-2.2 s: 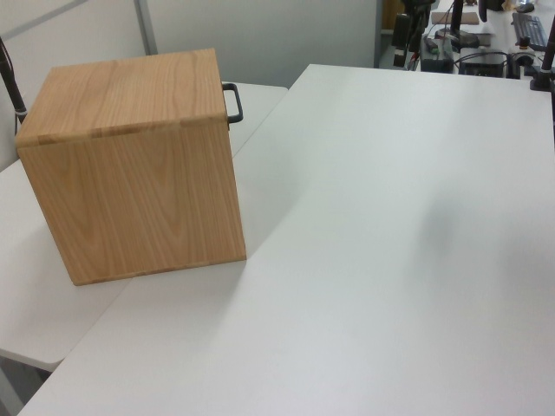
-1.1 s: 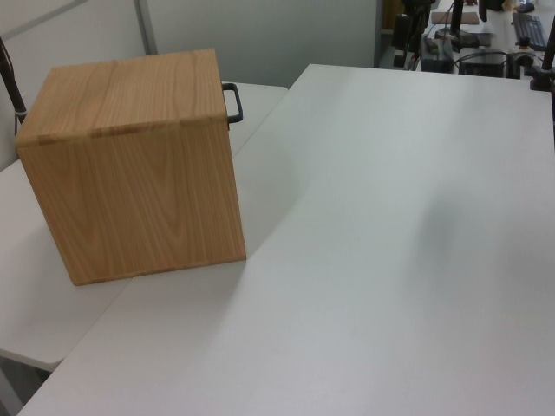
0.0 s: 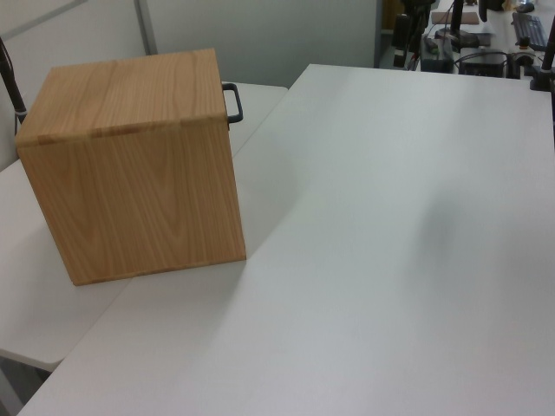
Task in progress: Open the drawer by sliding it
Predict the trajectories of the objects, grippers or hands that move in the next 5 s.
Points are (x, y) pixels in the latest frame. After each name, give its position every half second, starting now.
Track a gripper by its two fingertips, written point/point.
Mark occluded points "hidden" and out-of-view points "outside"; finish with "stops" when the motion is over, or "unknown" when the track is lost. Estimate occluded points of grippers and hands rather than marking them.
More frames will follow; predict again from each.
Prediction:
wooden drawer with black handle: (151, 129) (151, 129) (151, 129) (151, 129) (151, 129) (151, 129) (151, 129) (152, 129) (161, 128) (183, 125) (207, 122)
gripper: (412, 53)/(398, 67) (408, 49)/(402, 64) (396, 58)/(379, 65) (347, 74)/(314, 56) (285, 115)/(256, 93) (263, 109)/(237, 87) (240, 108)/(229, 98) (235, 108)/(230, 103) (243, 106)/(238, 102) (266, 104)/(261, 100) (288, 101)/(282, 99)

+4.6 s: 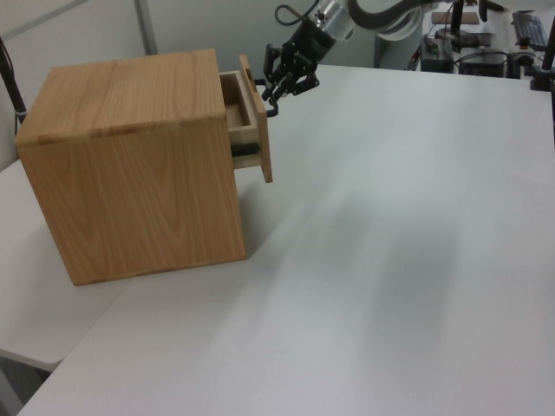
wooden drawer with black handle: (186, 125) (212, 122) (237, 119) (252, 116) (271, 112) (290, 108) (295, 106) (297, 108) stops
gripper: (270, 103)/(264, 100) (292, 101)/(287, 99) (316, 97)/(310, 95) (325, 96)/(320, 95) (344, 92)/(339, 90) (362, 86)/(357, 85) (363, 85)/(358, 84) (372, 67)/(363, 65) (387, 46)/(368, 39) (388, 46)/(369, 41) (394, 43)/(376, 46)

